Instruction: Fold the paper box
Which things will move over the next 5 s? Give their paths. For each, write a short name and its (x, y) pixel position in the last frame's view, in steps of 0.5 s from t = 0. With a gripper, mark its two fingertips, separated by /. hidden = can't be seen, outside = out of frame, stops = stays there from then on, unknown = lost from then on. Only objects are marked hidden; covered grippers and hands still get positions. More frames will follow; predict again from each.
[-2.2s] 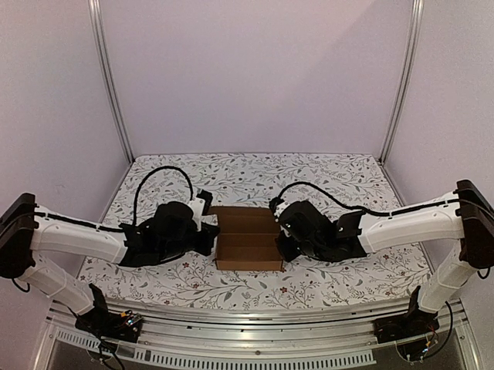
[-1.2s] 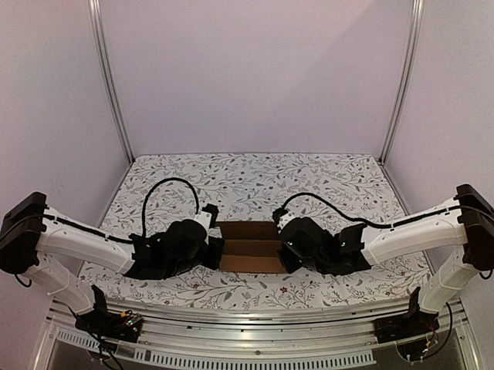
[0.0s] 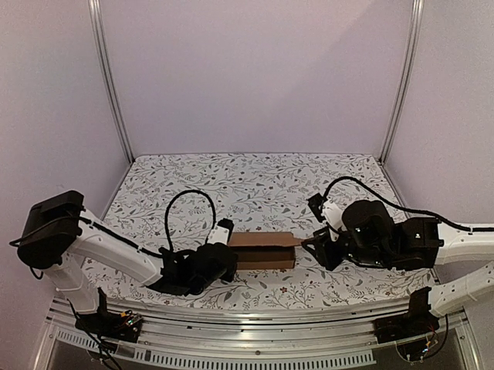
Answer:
brown cardboard box: (262, 250) (266, 250) (273, 250) stops
robot's left gripper: (231, 252)/(231, 252) (238, 252)/(238, 252) (242, 251)/(247, 253) (241, 257)/(257, 262) (239, 261)/(254, 266) (231, 238)/(243, 240) (238, 247)/(249, 249) (238, 249)/(249, 251) (233, 245)/(244, 247) (236, 241)/(243, 242) (237, 241)/(243, 242)
robot's right gripper: (302, 244)/(313, 236) (284, 221)/(285, 220) (276, 232)/(277, 232) (276, 240)/(277, 240) (274, 241)/(274, 240) (278, 241)/(279, 240) (293, 230)/(293, 230) (296, 244)/(296, 244) (294, 244)/(295, 244) (298, 242)/(300, 240) (301, 231)/(327, 219)

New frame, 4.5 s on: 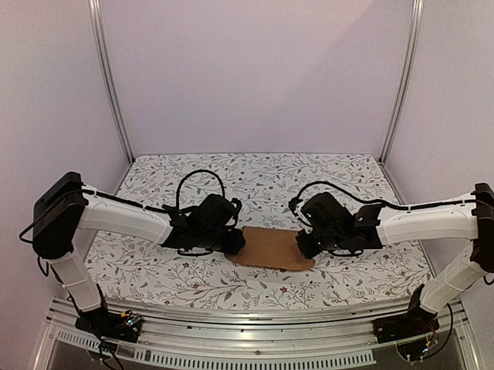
robot's left gripper: (236, 241)/(243, 242) (237, 241)/(243, 242) (237, 241)/(243, 242) (237, 241)/(243, 242) (237, 242)/(243, 242) (233, 244)/(242, 245) (224, 249)/(244, 248) (235, 243)/(247, 234) (244, 241)/(253, 231) stops
robot's right gripper: (298, 239)/(302, 237) (301, 233)/(330, 220) (306, 234)/(331, 229) (300, 237)/(315, 238) (299, 242)/(308, 243) (302, 241)/(302, 241) (305, 241)/(305, 242) (307, 243)/(308, 243) (308, 243)/(308, 243) (308, 243)/(309, 243) (308, 245)/(314, 245)

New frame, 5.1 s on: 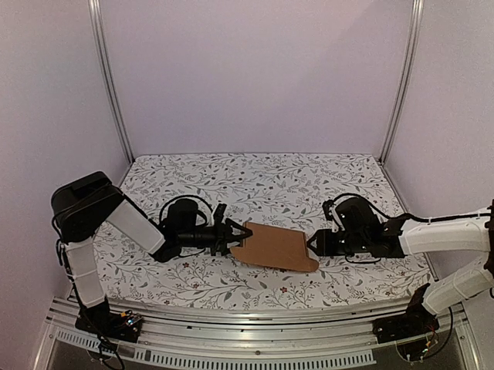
brown cardboard box: (275, 248) (268, 251) (259, 255) (251, 255) (244, 256) (239, 259) (239, 259) (238, 259) (252, 249) (259, 240) (254, 246)
robot's left gripper: (246, 241)/(251, 233) (240, 249)/(243, 238) (231, 259)/(233, 245) (224, 255)/(223, 239) (220, 252)/(218, 236) (218, 252)/(215, 236) (217, 254)/(213, 238) (216, 252)/(212, 237) (214, 234)/(205, 210) (185, 211)/(188, 199) (179, 218)/(192, 214)
robot's right gripper: (308, 243)/(319, 243) (310, 239)/(324, 232) (299, 263)/(312, 228) (308, 278)/(312, 230) (293, 280)/(293, 237) (281, 278)/(279, 247) (278, 274)/(276, 257) (277, 274)/(276, 256) (288, 265)/(289, 245) (291, 260)/(296, 237) (280, 266)/(285, 247)

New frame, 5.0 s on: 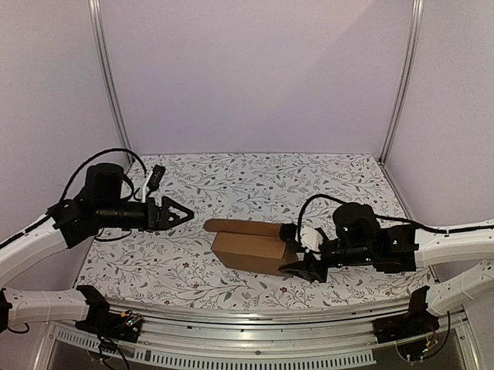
brown cardboard box: (253, 247) (248, 262) (247, 264) (247, 262) (248, 261) (247, 258) (249, 260) (250, 260) (249, 262) stops
robot's left gripper: (180, 219)/(194, 215) (187, 232)/(205, 234) (196, 238)/(208, 241) (200, 244)/(209, 246) (206, 247)/(206, 247) (209, 243)/(209, 243) (214, 245)/(214, 245) (216, 246)/(216, 246) (214, 249)/(214, 249) (213, 251)/(213, 251) (214, 253)/(214, 253)
robot's right gripper: (280, 268)/(284, 249) (274, 279)/(275, 263) (274, 280)/(275, 264) (273, 278)/(274, 262) (274, 279)/(275, 262) stops

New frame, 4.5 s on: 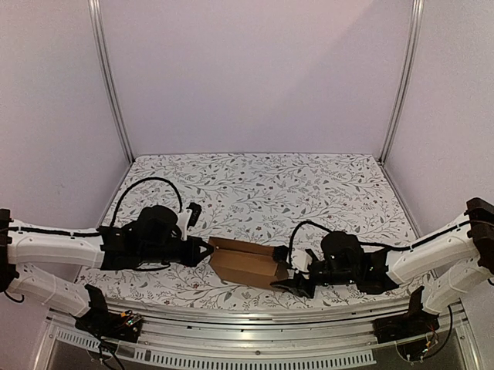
brown cardboard box: (249, 263) (252, 264) (254, 266) (257, 267) (262, 267) (263, 266) stops
robot's left gripper: (213, 252)/(213, 252) (214, 253)/(214, 253) (214, 258)/(214, 258) (224, 259)/(224, 259) (228, 258)/(228, 258) stops
robot's right gripper: (272, 282)/(276, 265) (272, 282)/(277, 265) (273, 282)/(278, 265) (279, 277)/(291, 254) (295, 266)/(313, 244) (314, 247)/(329, 233) (310, 262)/(321, 249) (306, 259)/(312, 250) (307, 254)/(307, 254) (302, 257)/(302, 256) (296, 255)/(296, 255)

